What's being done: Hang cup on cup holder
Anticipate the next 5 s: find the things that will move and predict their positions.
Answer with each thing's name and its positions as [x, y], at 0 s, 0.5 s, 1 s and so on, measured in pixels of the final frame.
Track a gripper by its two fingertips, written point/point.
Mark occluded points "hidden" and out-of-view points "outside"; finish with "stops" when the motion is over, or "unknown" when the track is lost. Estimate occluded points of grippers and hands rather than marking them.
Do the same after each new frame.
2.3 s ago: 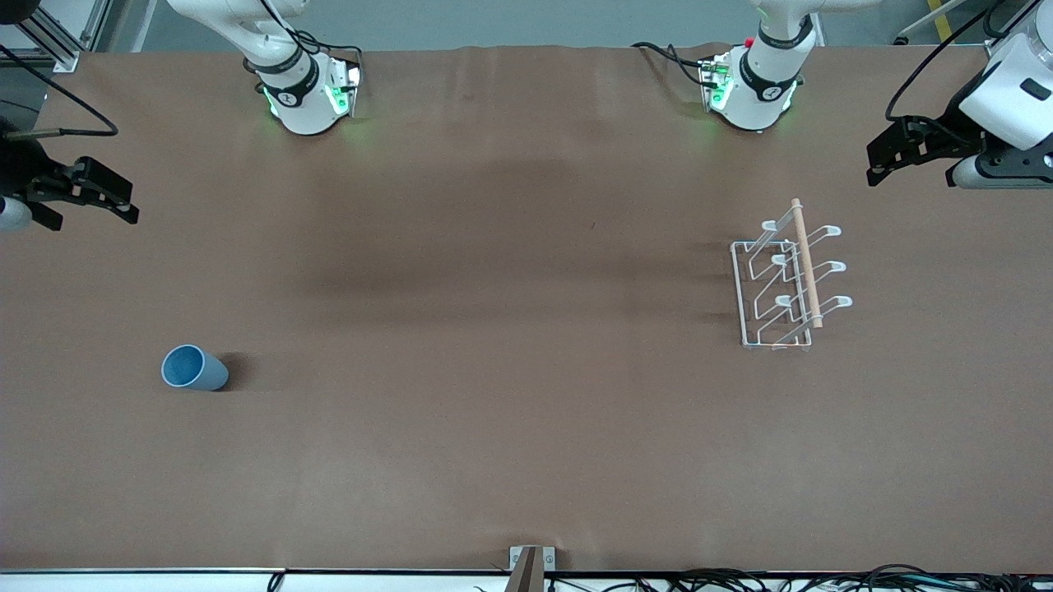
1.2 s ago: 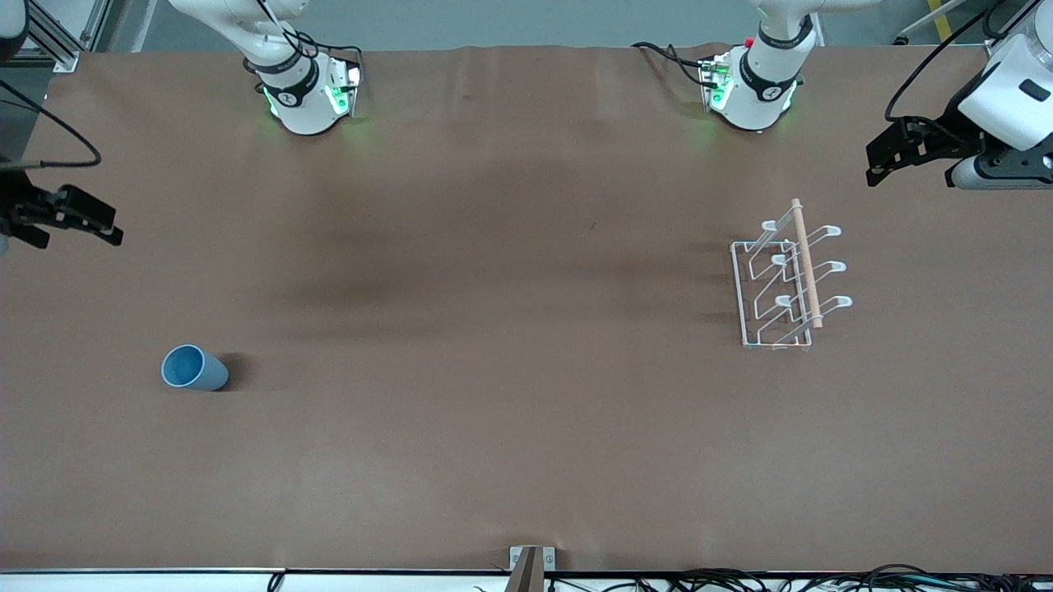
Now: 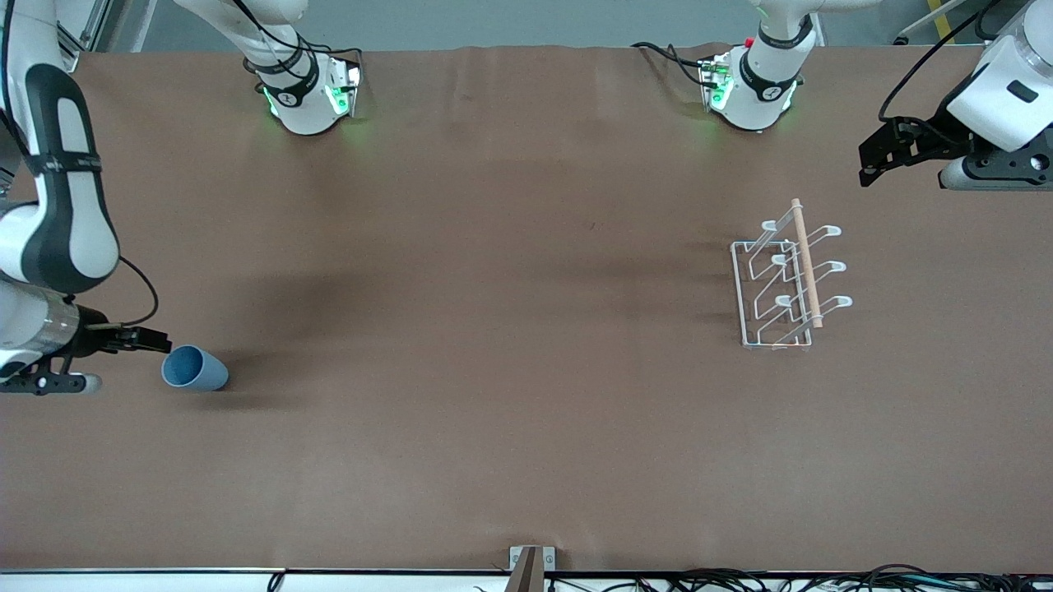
blue cup: [194, 368] [194, 368] [195, 368] [196, 368] [198, 367] [201, 365] [270, 338] [355, 304] [436, 273] [484, 258] [507, 250]
robot's left gripper: [864, 181]/[937, 183] [863, 181]/[935, 183] [862, 182]/[934, 184] [860, 182]/[932, 184] [860, 183]/[932, 184] [859, 183]/[931, 185] [855, 192]/[926, 195] [821, 215]/[888, 223] [699, 219]/[763, 242] [592, 207]/[651, 240] [525, 190]/[572, 233]
robot's right gripper: [119, 348]/[167, 348] [142, 353]/[187, 353] [142, 362]/[187, 363] [161, 364]/[190, 365] [176, 365]/[178, 365] [167, 367]/[170, 367] [248, 339]/[250, 339] [337, 306]/[337, 305] [425, 275]/[425, 275] [474, 256]/[474, 256] [493, 251]/[493, 251]

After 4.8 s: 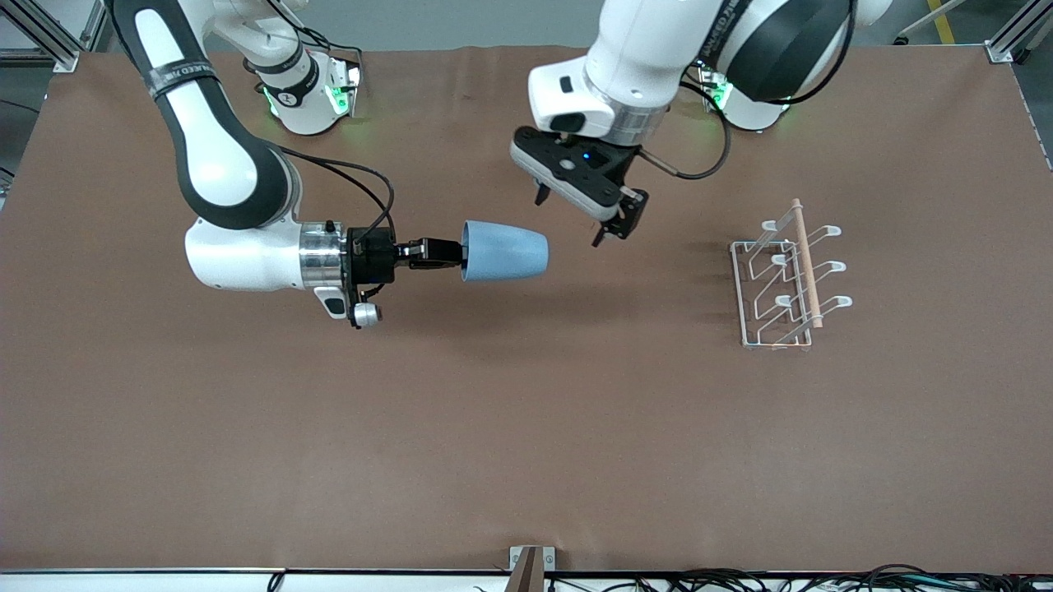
blue cup: [503, 252] [512, 248] [512, 242] [512, 237] [512, 238] [516, 240] [586, 256] [705, 270] [824, 288] [836, 294] [826, 295]
robot's left gripper: [543, 204]/[596, 242] [525, 181]/[559, 230] [532, 197]/[553, 249] [514, 210]/[528, 261] [514, 226]/[522, 268] [517, 229]/[525, 270] [583, 237]/[595, 278] [711, 256]/[725, 298] [834, 268]/[845, 313] [840, 281]/[844, 324] [838, 278]/[840, 320]
robot's right gripper: [488, 253]/[488, 253] [494, 249]/[495, 249] [497, 239]/[498, 239] [497, 238]/[498, 238] [497, 238]/[497, 237] [493, 238]/[497, 234] [456, 271]/[461, 266] [376, 321]/[390, 318] [302, 337]/[331, 332] [268, 339]/[314, 333] [143, 306]/[201, 306]

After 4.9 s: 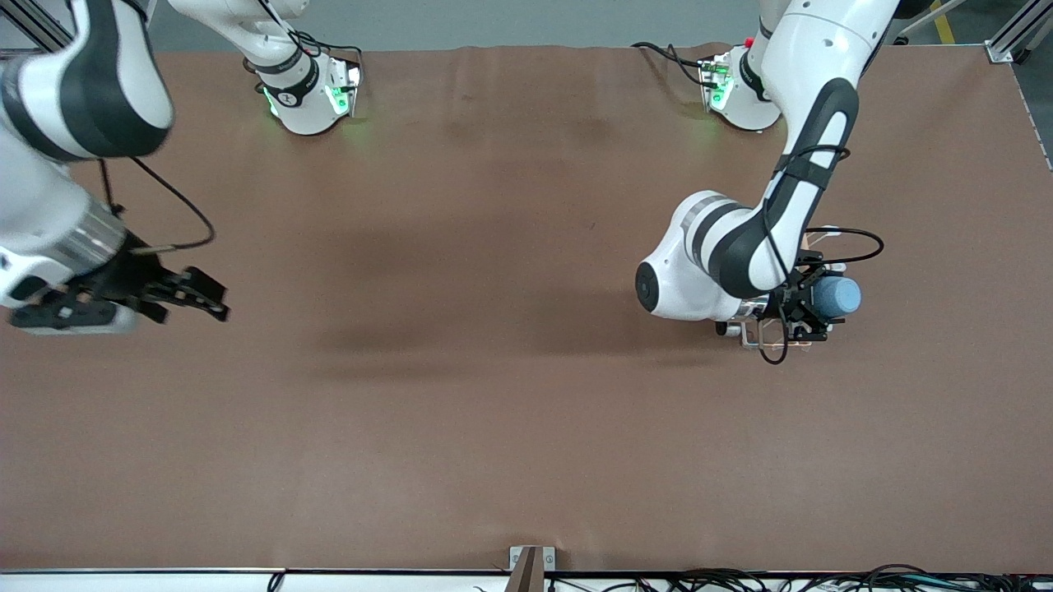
blue cup: [829, 296] [812, 293] [799, 293] [794, 298] [773, 305] [764, 310] stops
robot's left gripper: [841, 277]/[843, 318] [818, 270]/[823, 311] [813, 275]/[819, 314] [810, 279]/[817, 318] [798, 278]/[813, 324] [795, 267]/[841, 295] [761, 292]/[822, 300] [795, 301]/[871, 305] [851, 250]/[923, 249] [856, 200]/[925, 195] [867, 187]/[938, 182]
robot's right gripper: [169, 318]/[225, 316] [77, 241]/[144, 244] [53, 230]/[122, 234] [67, 233]/[135, 236] stops

